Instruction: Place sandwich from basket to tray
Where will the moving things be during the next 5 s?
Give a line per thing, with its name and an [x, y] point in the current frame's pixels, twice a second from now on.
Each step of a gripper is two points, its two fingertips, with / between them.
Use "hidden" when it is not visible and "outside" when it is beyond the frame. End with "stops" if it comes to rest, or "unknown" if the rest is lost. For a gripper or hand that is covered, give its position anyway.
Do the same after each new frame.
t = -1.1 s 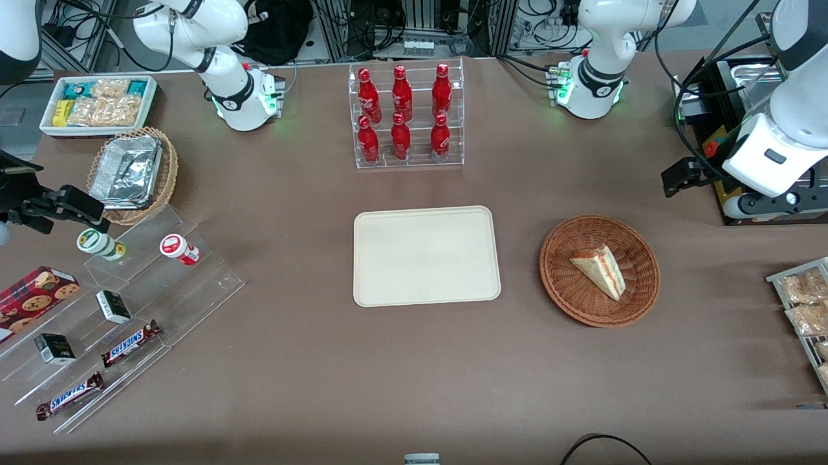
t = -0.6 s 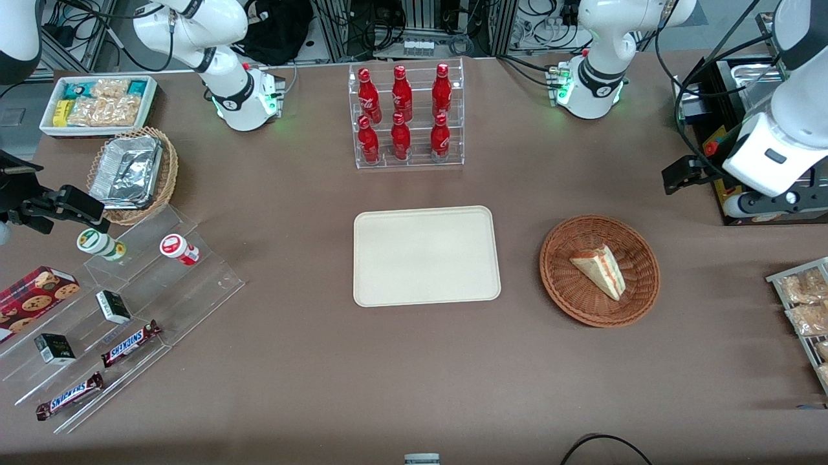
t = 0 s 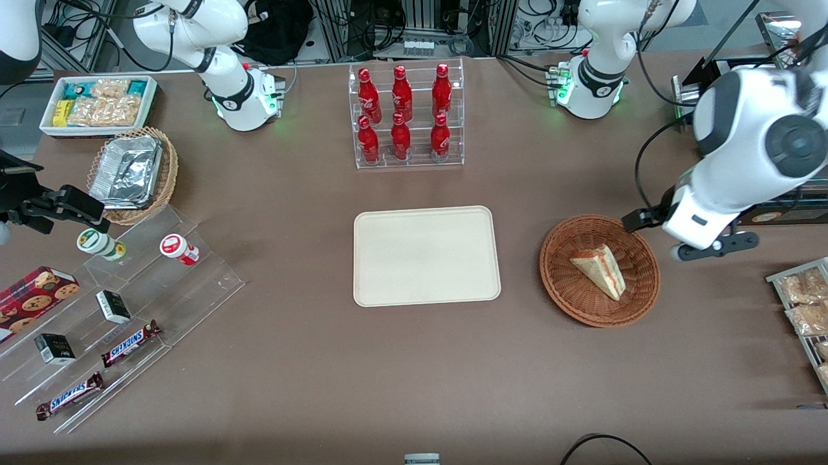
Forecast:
triangular sandwich: [599, 271] [599, 271] [600, 273] [601, 275] [593, 273] [550, 259] [475, 249] [457, 251] [438, 253] [424, 254] [424, 254]
gripper: [630, 229]/[673, 219] [614, 250]/[642, 226] [596, 264]/[620, 241] [589, 268]/[610, 247] [601, 268]/[608, 261] [545, 243]/[551, 240] [469, 223]/[474, 222] [436, 230]/[441, 229] [425, 236]/[430, 236] [418, 240]/[432, 239] [419, 245]/[456, 239]

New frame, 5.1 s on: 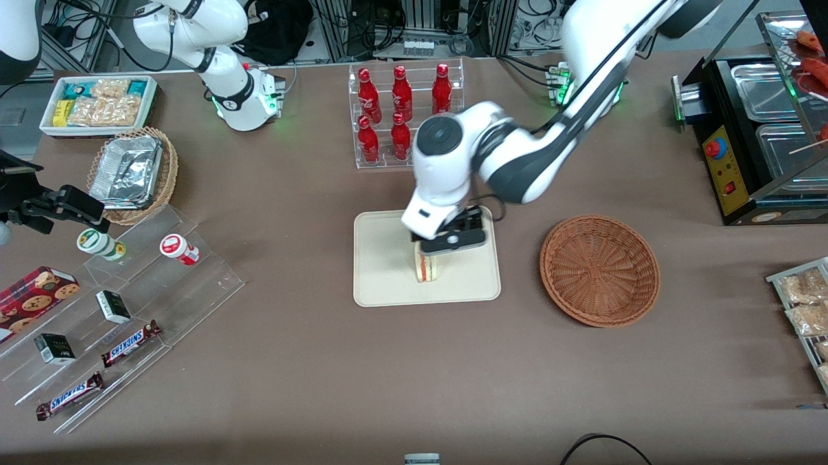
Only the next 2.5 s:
gripper: [430, 245]/[469, 237] [524, 250]/[564, 229] [602, 224]/[650, 206] [647, 190]/[699, 178] [684, 168]/[735, 161] [692, 178]/[745, 172]

